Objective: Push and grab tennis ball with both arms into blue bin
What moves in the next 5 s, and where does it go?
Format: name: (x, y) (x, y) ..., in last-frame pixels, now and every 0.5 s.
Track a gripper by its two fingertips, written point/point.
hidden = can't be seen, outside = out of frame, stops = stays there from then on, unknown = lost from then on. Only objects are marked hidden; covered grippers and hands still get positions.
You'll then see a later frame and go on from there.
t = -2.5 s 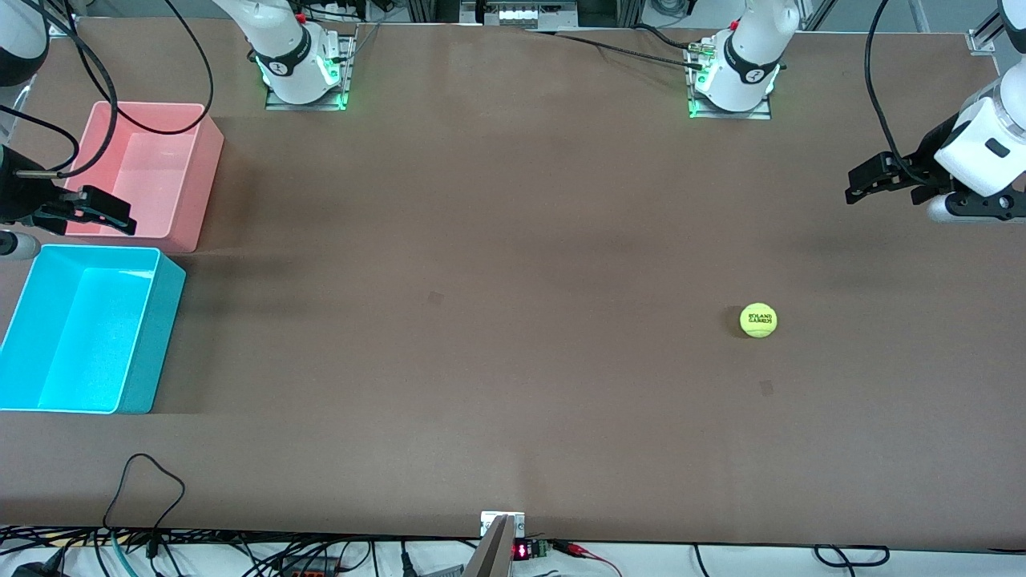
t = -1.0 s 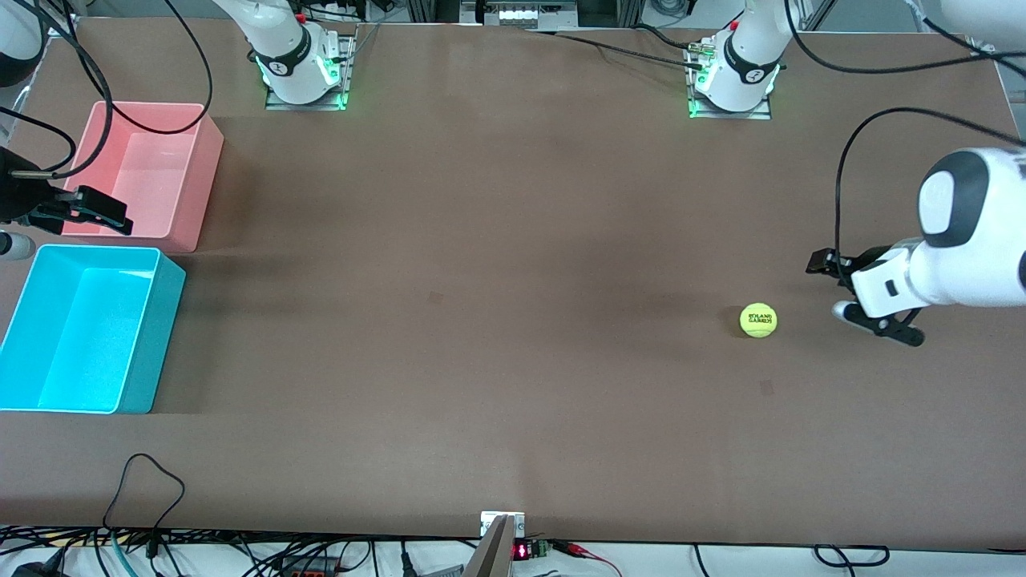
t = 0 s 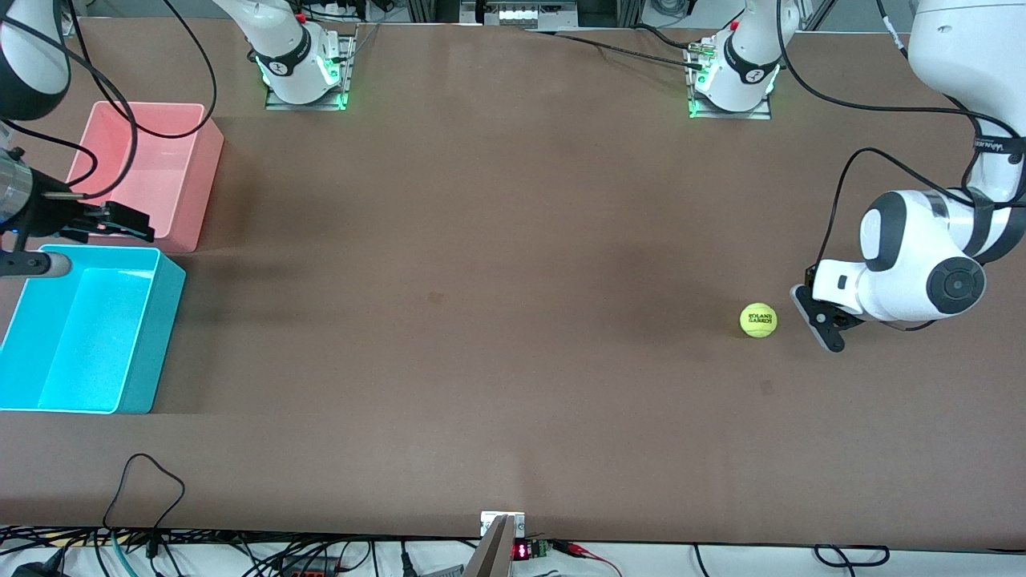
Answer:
yellow tennis ball: (758, 321) (758, 321) (758, 321) (757, 321) (661, 315) (535, 307) (423, 298) (323, 288) (259, 279) (224, 274) hidden
robot's left gripper: (806, 298)/(806, 298) (801, 311)/(801, 312) (811, 324)/(811, 324) (802, 324)/(802, 324) (693, 317)/(693, 318) (792, 326)/(792, 326) (849, 337)/(849, 338) (827, 318)/(858, 335) (875, 311)/(939, 318) (893, 302)/(954, 297) (895, 257)/(956, 252)
robot's right gripper: (89, 237)/(149, 236) (120, 235)/(176, 233) (158, 243)/(209, 240) (196, 244)/(242, 241) (205, 248)/(249, 244) (208, 248)/(252, 244) (213, 254)/(255, 242) (208, 269)/(243, 244) (210, 277)/(239, 246) (207, 286)/(237, 255) (201, 293)/(230, 262)

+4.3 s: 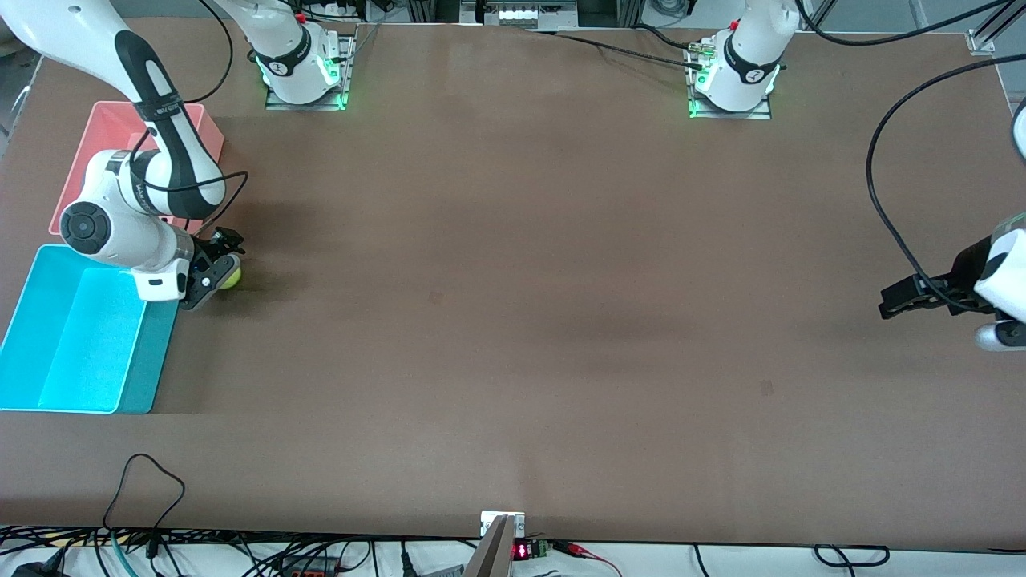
yellow tennis ball: (224, 274) hidden hidden (208, 268) (208, 268) (208, 269) (206, 276) (203, 284) (190, 298) (123, 295) (101, 283)
robot's left gripper: (885, 311)/(947, 308) (907, 268)/(967, 261) (874, 233)/(933, 229) (854, 217)/(913, 216) (854, 217)/(914, 216) (856, 217)/(915, 215) (861, 218)/(922, 216) (871, 212)/(931, 208) stops
robot's right gripper: (209, 282)/(239, 252) (202, 291)/(231, 260) (197, 297)/(224, 264) (192, 288)/(216, 254) (194, 285)/(217, 251) (196, 281)/(218, 247) (199, 279)/(217, 253) (197, 286)/(215, 263) (183, 311)/(209, 291) (107, 306)/(139, 289) (80, 285)/(112, 273)

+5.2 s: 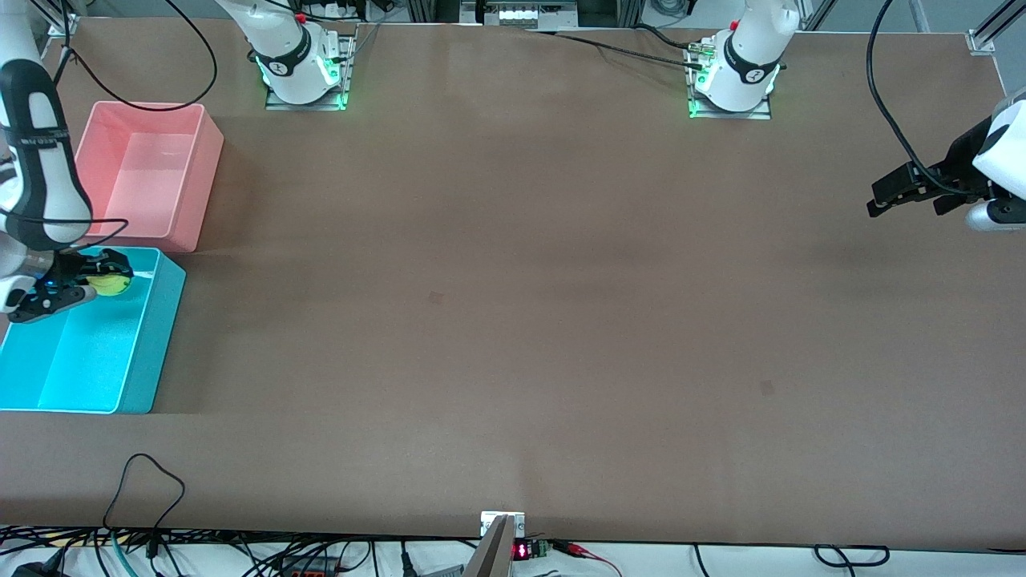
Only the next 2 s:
robot's right gripper: (101, 284)/(131, 273) (115, 284)/(142, 274) (106, 286)/(145, 272) (94, 293)/(136, 278) (44, 294)/(95, 272)

